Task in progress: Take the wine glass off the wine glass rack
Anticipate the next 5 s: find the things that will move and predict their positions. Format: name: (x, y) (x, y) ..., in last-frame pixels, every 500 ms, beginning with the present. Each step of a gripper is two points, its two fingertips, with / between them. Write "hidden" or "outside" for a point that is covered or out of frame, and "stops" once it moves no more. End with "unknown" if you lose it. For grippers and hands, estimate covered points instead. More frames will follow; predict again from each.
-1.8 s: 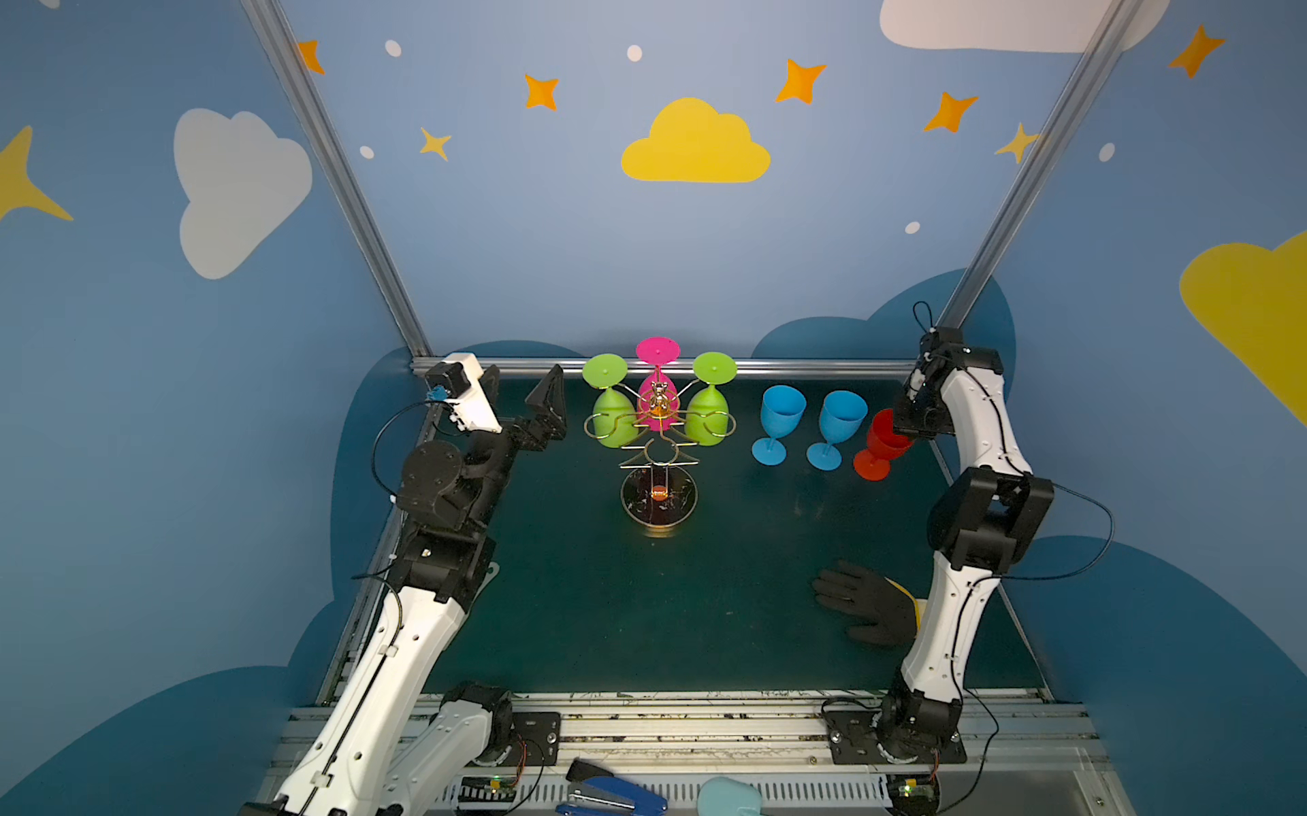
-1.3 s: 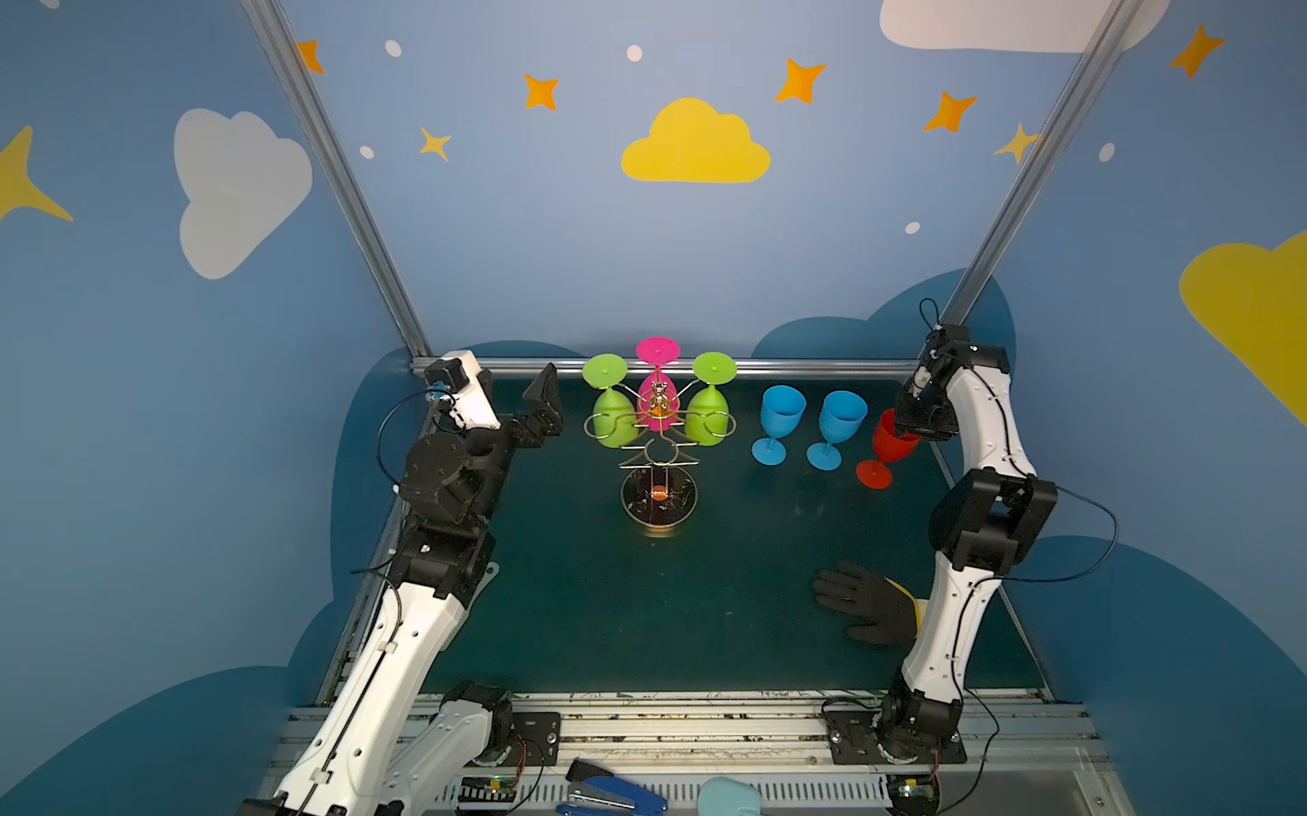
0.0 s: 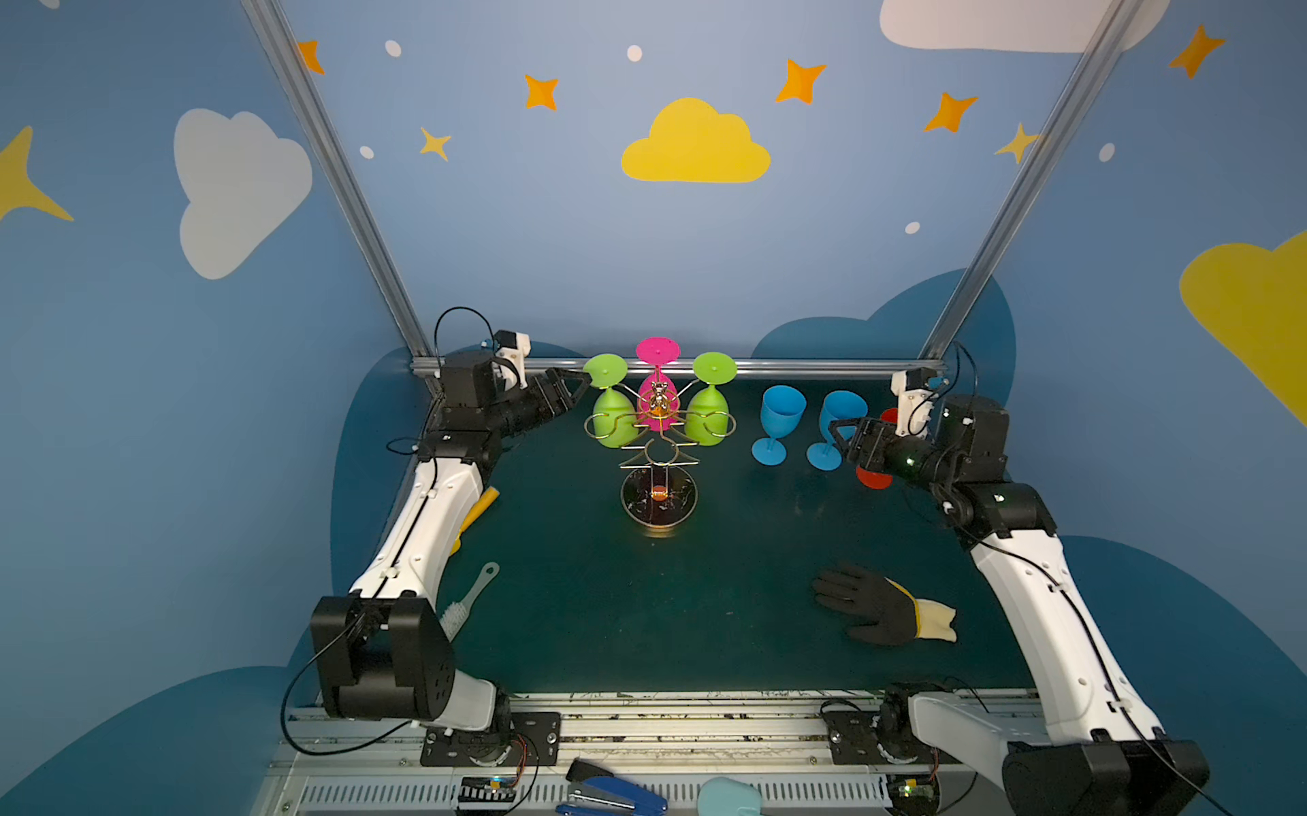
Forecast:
green wine glass: (611, 404) (611, 404) (611, 404) (597, 394) (587, 385) (592, 386) (599, 390) (609, 387) (609, 379) (582, 365) (554, 352)
robot's left gripper: (566, 391)/(588, 378) (588, 372)/(608, 361) (593, 377)/(601, 373) (587, 371)/(590, 369) (587, 368)/(587, 368) (588, 364)/(588, 364) (599, 375)/(599, 375) (612, 370)/(612, 370) (615, 363)/(615, 363) (609, 349)/(609, 349) (564, 332)/(564, 332)

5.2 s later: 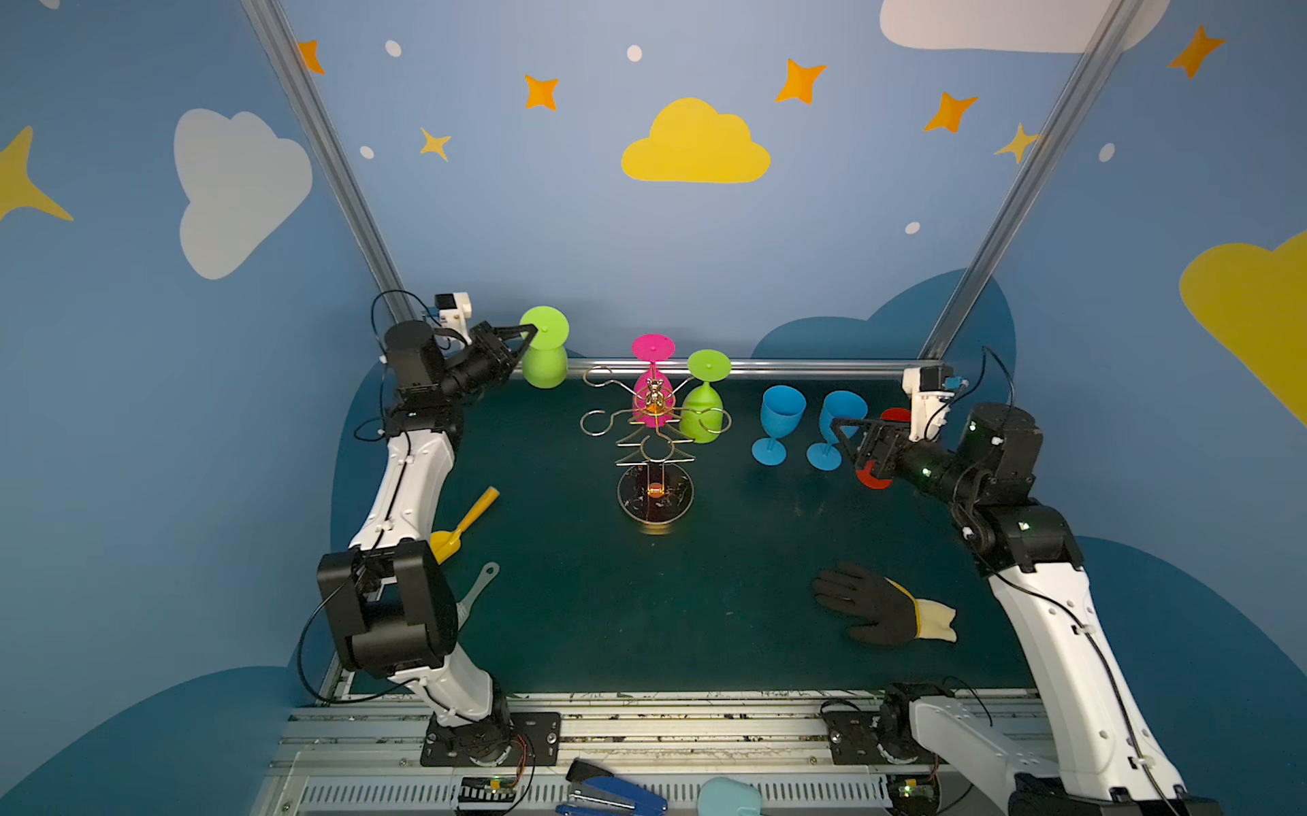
green wine glass: (543, 347) (577, 316) (621, 320) (660, 339) (668, 349) (676, 349) (718, 358) (765, 403) (753, 424) (745, 421) (743, 414)
robot's left gripper: (534, 328)/(535, 328) (539, 294)/(539, 294) (592, 305)/(592, 305) (629, 320)/(629, 320) (638, 332)/(638, 332) (640, 333)/(640, 333) (640, 346)/(640, 332) (676, 363)/(702, 397) (703, 371)/(723, 407) (712, 387)/(715, 392) (692, 382)/(692, 382)
robot's right gripper: (834, 422)/(864, 423) (775, 401)/(802, 378) (698, 408)/(723, 359) (661, 392)/(687, 338) (652, 380)/(681, 332) (656, 381)/(679, 341) (708, 394)/(739, 358) (759, 455)/(792, 428) (742, 472)/(772, 445) (728, 481)/(756, 455) (734, 461)/(766, 430)

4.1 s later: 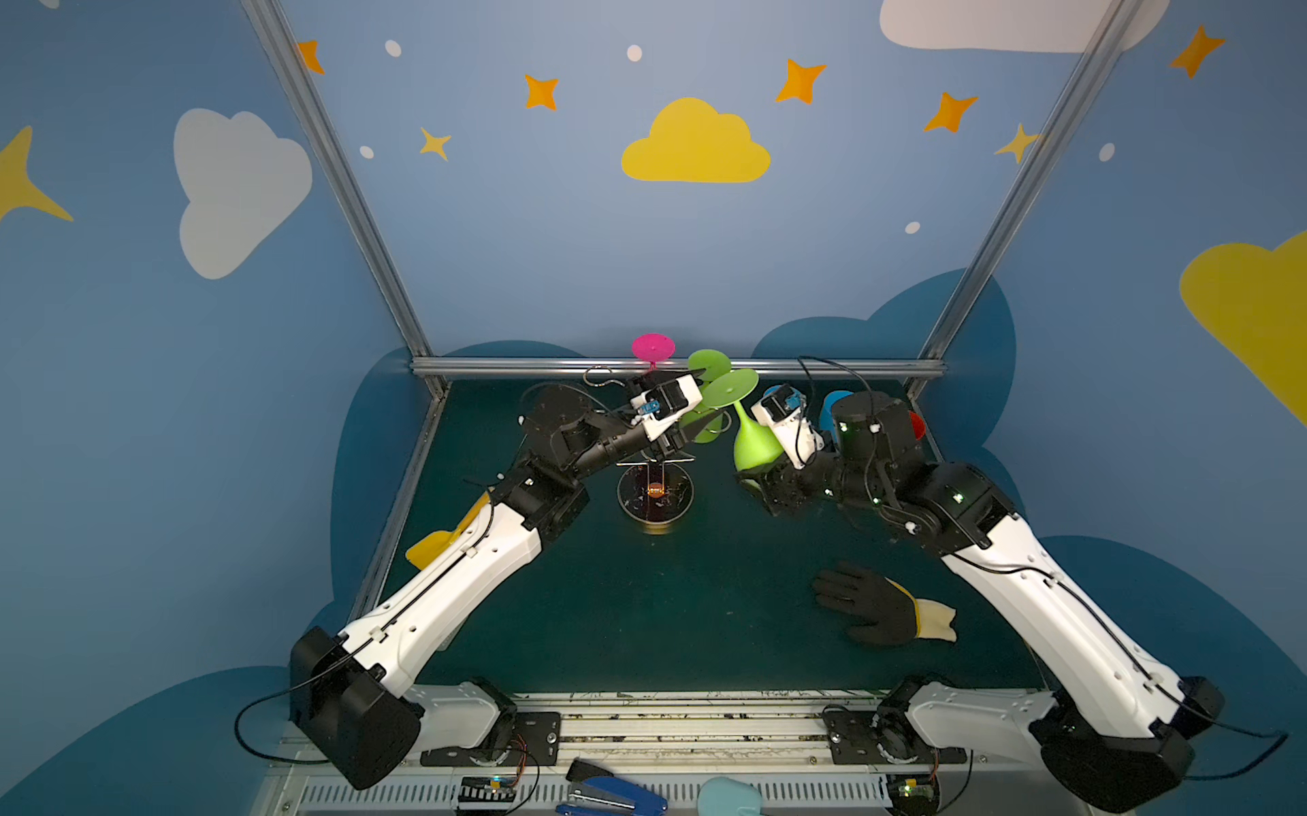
green wine glass: (747, 426) (745, 420) (742, 413) (740, 409) (738, 406) (735, 404) (790, 415) (817, 469) (786, 483) (764, 467) (764, 462)
robot's left gripper: (704, 372)/(722, 405) (712, 387)/(714, 392) (687, 380)/(687, 380) (665, 380)/(665, 380) (669, 385)/(669, 385) (663, 382)/(675, 390) (594, 379)/(646, 399) (528, 397)/(585, 404) (503, 407)/(563, 412) (496, 413)/(557, 417) (492, 415)/(553, 419)
robot's right gripper: (736, 477)/(766, 450) (727, 482)/(756, 457) (744, 448)/(774, 418) (800, 437)/(828, 410) (784, 419)/(798, 409) (780, 407)/(780, 407) (856, 420)/(856, 420) (859, 467)/(859, 467) (818, 476)/(818, 476) (794, 460)/(794, 460) (787, 454)/(790, 453)

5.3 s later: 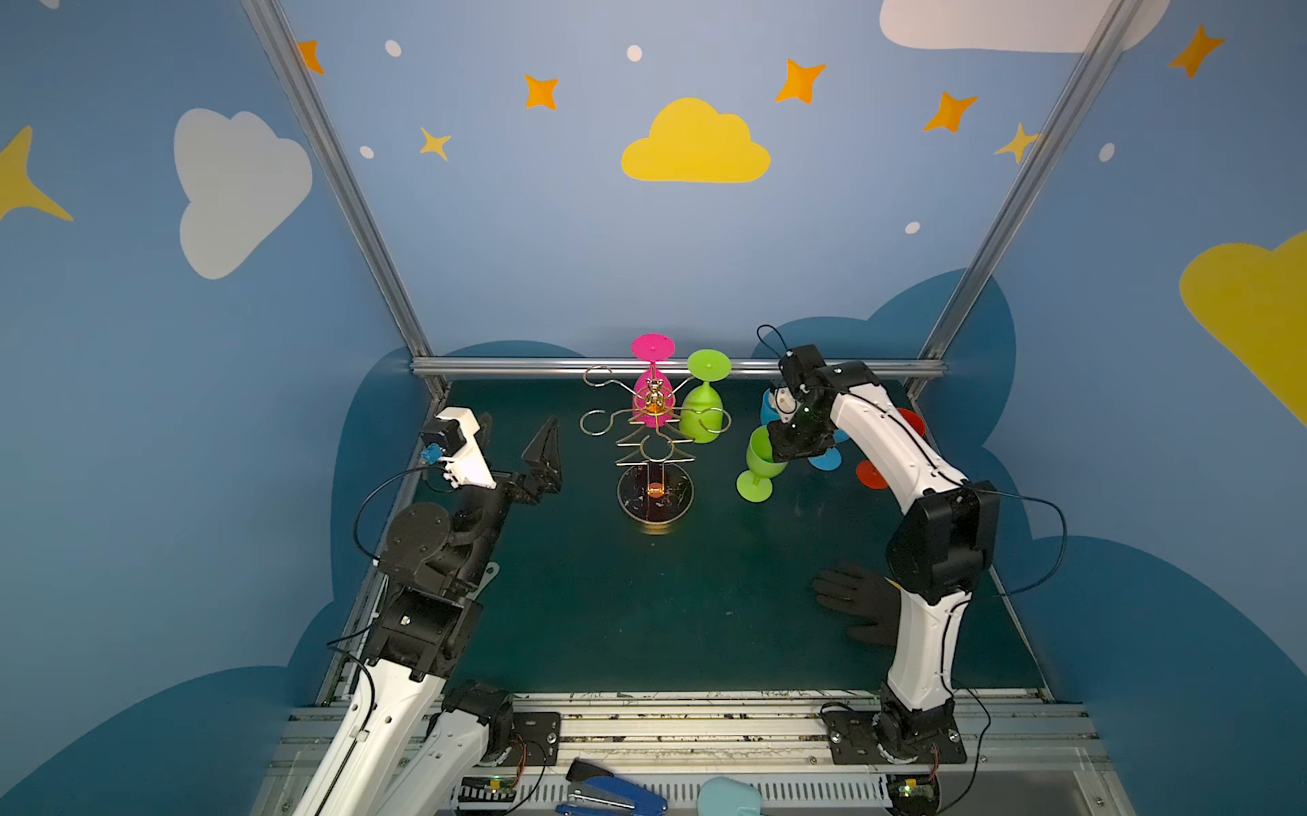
green wine glass: (703, 400) (703, 400) (703, 400) (703, 400) (703, 398) (716, 371) (708, 370) (703, 386) (713, 393) (745, 383) (761, 362)
robot's left gripper: (490, 415)/(552, 419) (487, 416)/(549, 420) (487, 416)/(549, 420) (486, 417)/(548, 421) (485, 417)/(547, 421) (484, 417)/(546, 421) (483, 417)/(546, 421) (482, 417)/(545, 422) (482, 417)/(545, 422) (508, 404)/(564, 409) (626, 381)/(645, 390)
robot's right gripper: (776, 458)/(794, 455) (782, 419)/(805, 418) (749, 379)/(770, 383) (712, 361)/(729, 367) (714, 363)/(720, 366) (717, 352)/(717, 353) (713, 350)/(713, 350) (704, 365)/(704, 365) (715, 374)/(715, 374) (758, 363)/(758, 363) (790, 344)/(790, 344)

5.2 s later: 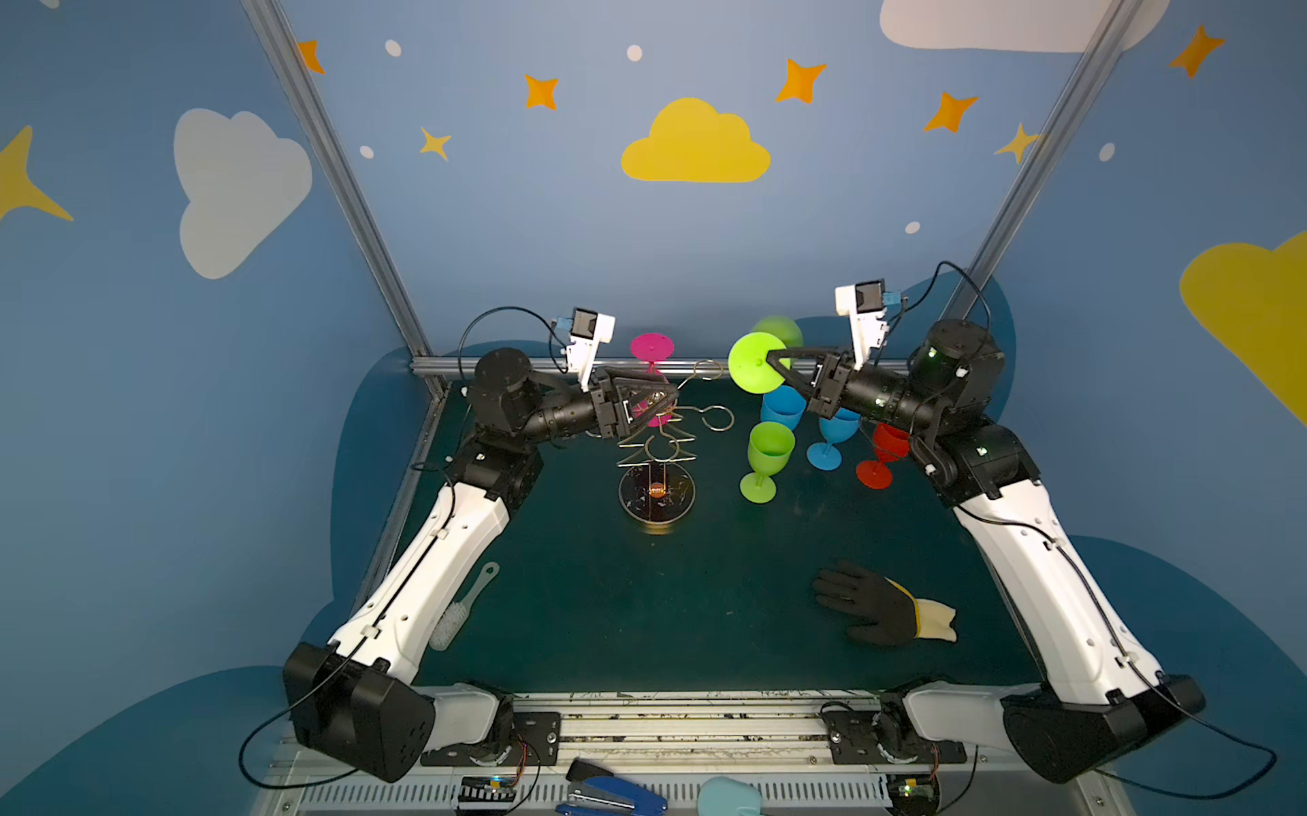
green wine glass: (768, 353) (734, 374) (716, 378) (703, 373) (711, 375) (714, 375) (725, 372) (747, 375) (763, 406) (734, 432) (727, 432)
robot's left gripper: (662, 379)/(675, 390) (700, 384)/(708, 394) (709, 391)/(710, 391) (695, 371)/(695, 371) (695, 367)/(695, 367) (697, 364)/(697, 364) (699, 360)/(699, 360) (676, 364)/(685, 362) (682, 372)/(709, 408) (700, 382)/(712, 402) (688, 386)/(688, 386)
robot's right gripper: (770, 356)/(770, 356) (732, 383)/(732, 383) (725, 386)/(726, 386) (765, 410)/(795, 380) (733, 413)/(767, 369) (711, 407)/(740, 361) (705, 392)/(726, 359) (743, 401)/(770, 376) (753, 449)/(780, 427) (723, 467)/(748, 443) (722, 460)/(753, 431)

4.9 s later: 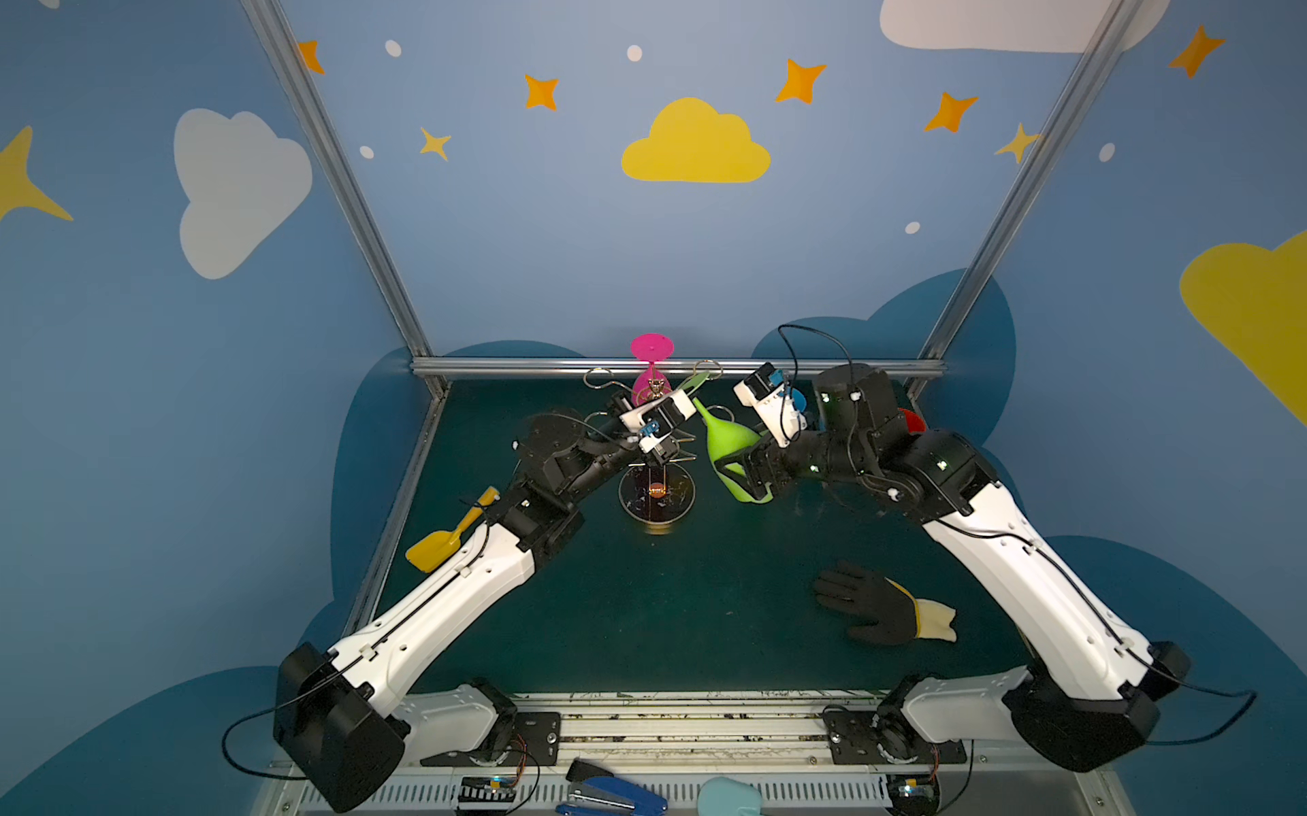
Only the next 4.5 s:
green wine glass: (727, 432) (727, 430) (725, 430) (725, 416) (753, 454) (771, 506) (771, 529) (762, 522) (760, 513) (762, 508)
robot's left gripper: (694, 390)/(694, 390) (659, 379)/(659, 380) (659, 384)/(659, 384) (649, 379)/(665, 389) (541, 377)/(594, 384) (490, 385)/(538, 375) (481, 396)/(527, 383) (476, 399)/(522, 385) (484, 392)/(527, 375) (551, 349)/(578, 336)
robot's right gripper: (719, 464)/(749, 437) (786, 434)/(815, 406) (771, 435)/(788, 423) (759, 423)/(760, 423) (810, 429)/(810, 429) (808, 520)/(808, 520) (802, 532)/(802, 532) (784, 520)/(787, 519) (774, 506)/(805, 499) (797, 478)/(833, 472)

